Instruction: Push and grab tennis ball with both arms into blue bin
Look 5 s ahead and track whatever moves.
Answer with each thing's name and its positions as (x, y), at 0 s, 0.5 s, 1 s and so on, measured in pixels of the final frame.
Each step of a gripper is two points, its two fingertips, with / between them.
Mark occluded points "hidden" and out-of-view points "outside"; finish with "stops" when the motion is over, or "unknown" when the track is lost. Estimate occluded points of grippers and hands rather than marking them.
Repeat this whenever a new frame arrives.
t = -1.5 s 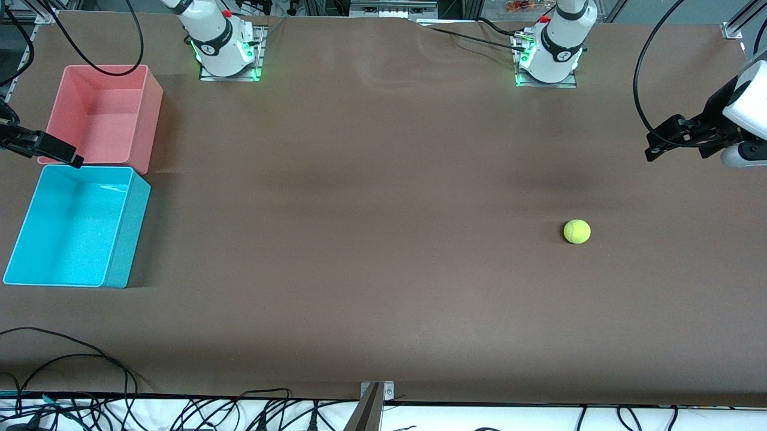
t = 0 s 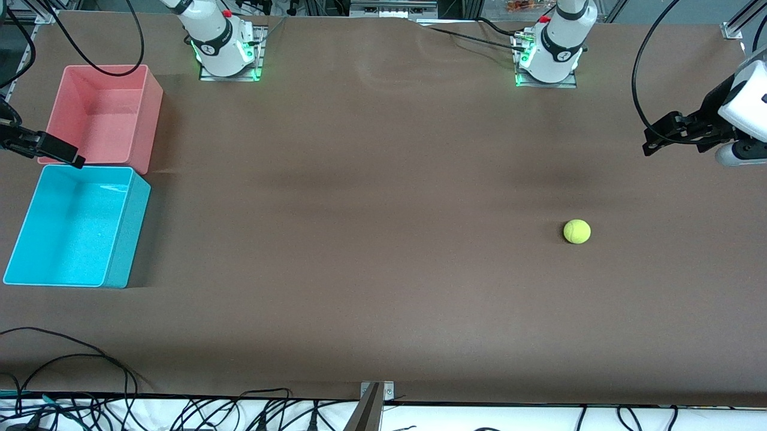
robot's left gripper: (647, 150)/(696, 147) (648, 149)/(697, 146) (650, 150)/(699, 146) (653, 150)/(702, 146) (653, 150)/(702, 146) (654, 150)/(703, 146) (655, 150)/(703, 146) (655, 150)/(704, 146) (655, 151)/(704, 146) (644, 165)/(691, 161) (644, 165)/(691, 161)

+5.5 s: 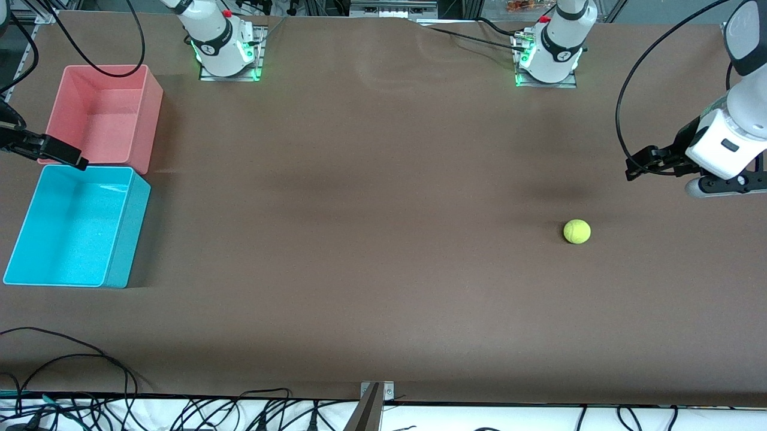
robot's left gripper: (630, 175)/(674, 171) (612, 192)/(652, 189) (595, 203)/(632, 199) (592, 199)/(625, 203) (606, 199)/(612, 202) (609, 197)/(609, 198) (605, 202)/(605, 202) (610, 218)/(610, 218) (611, 233)/(611, 233) (606, 239)/(606, 239) (601, 237)/(601, 238)
robot's right gripper: (40, 156)/(84, 166) (43, 158)/(86, 168) (48, 160)/(91, 170) (51, 161)/(94, 170) (57, 163)/(99, 171) (62, 163)/(105, 170) (73, 164)/(116, 170) (79, 165)/(121, 169) (83, 167)/(125, 169) (97, 170)/(138, 169) (106, 173)/(147, 168)

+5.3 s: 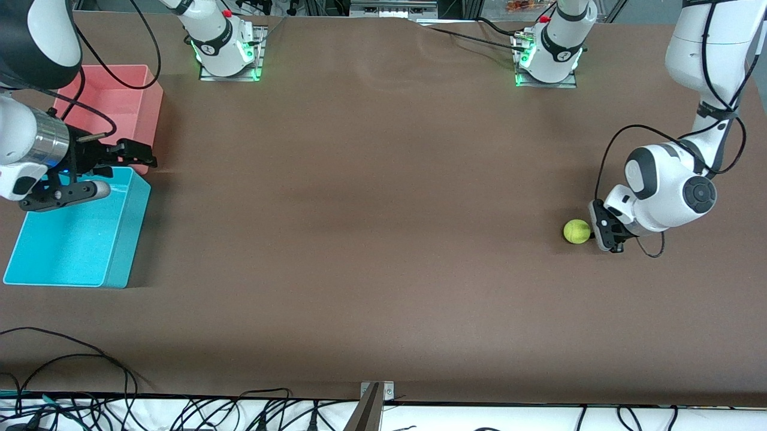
yellow tennis ball: (576, 231) (537, 231) (479, 242) (431, 255) (391, 269) (360, 282) (347, 284) stops
robot's left gripper: (593, 237)/(593, 237) (549, 238)/(549, 238) (557, 241)/(557, 242) (581, 239)/(581, 239) (597, 224)/(597, 225) (612, 202)/(612, 202) (619, 179)/(619, 179) (615, 154)/(616, 154) (620, 147)/(621, 147) (636, 133)/(642, 134) (633, 124)/(663, 127)
robot's right gripper: (112, 173)/(153, 164) (124, 176)/(161, 159) (141, 181)/(174, 160) (159, 198)/(190, 178) (180, 223)/(210, 205) (203, 241)/(232, 223) (218, 261)/(247, 245) (253, 277)/(283, 265) (308, 276)/(339, 268) (324, 277)/(354, 269) (327, 283)/(357, 275)

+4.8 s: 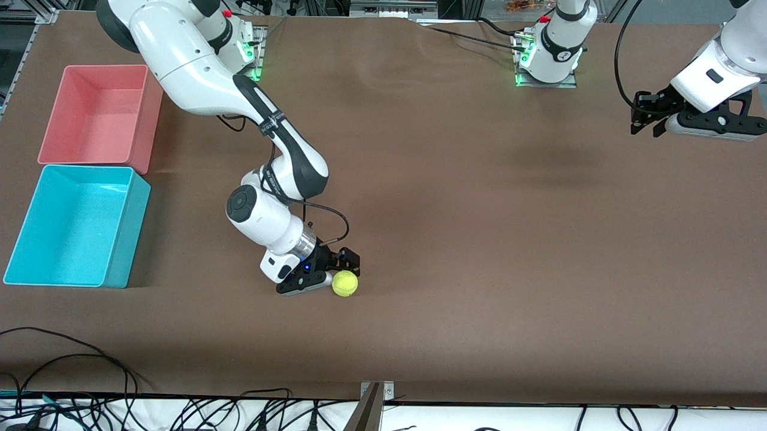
yellow tennis ball: (344, 283) (344, 284) (344, 284) (344, 284) (345, 284) (335, 281) (308, 267) (262, 250) (199, 231) (137, 215) (101, 208)
robot's left gripper: (634, 129)/(654, 131) (635, 118)/(669, 122) (637, 106)/(686, 111) (639, 116)/(689, 112) (633, 132)/(681, 128) (631, 132)/(680, 128) (628, 130)/(677, 126) (625, 132)/(675, 129) stops
robot's right gripper: (327, 282)/(357, 273) (321, 289)/(351, 280) (328, 289)/(358, 280) (331, 289)/(360, 280) (339, 288)/(358, 282) (330, 285)/(351, 279) (301, 268)/(323, 262) (253, 251)/(275, 244) (188, 232)/(210, 222) (129, 217)/(149, 205) (90, 215)/(110, 202)

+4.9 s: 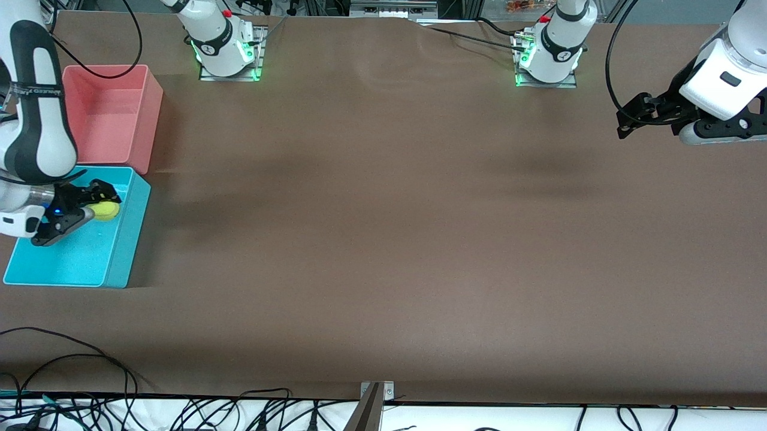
yellow tennis ball: (104, 207) (87, 213) (91, 217) stops
robot's left gripper: (622, 133)/(671, 130) (622, 133)/(671, 130) (622, 133)/(671, 130) (622, 133)/(671, 130) (622, 133)/(671, 130) (623, 134)/(672, 130) (624, 134)/(673, 130) (624, 134)/(673, 131) (628, 135)/(677, 131) (631, 135)/(680, 131) (638, 137)/(686, 132)
robot's right gripper: (98, 213)/(118, 200) (76, 220)/(96, 208) (84, 222)/(103, 210) (75, 224)/(103, 207) (49, 231)/(79, 211) (21, 229)/(53, 204) (9, 224)/(44, 196) (14, 197)/(58, 175) (51, 169)/(95, 159) (75, 170)/(118, 162) (79, 148)/(123, 140)

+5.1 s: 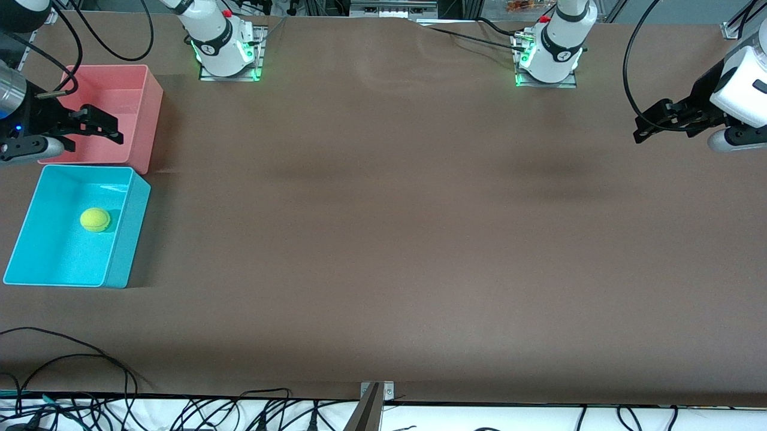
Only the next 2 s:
robot's right gripper: (76, 148)/(120, 140) (71, 149)/(114, 143) (57, 148)/(102, 144) (50, 147)/(96, 142) (32, 142)/(81, 139)

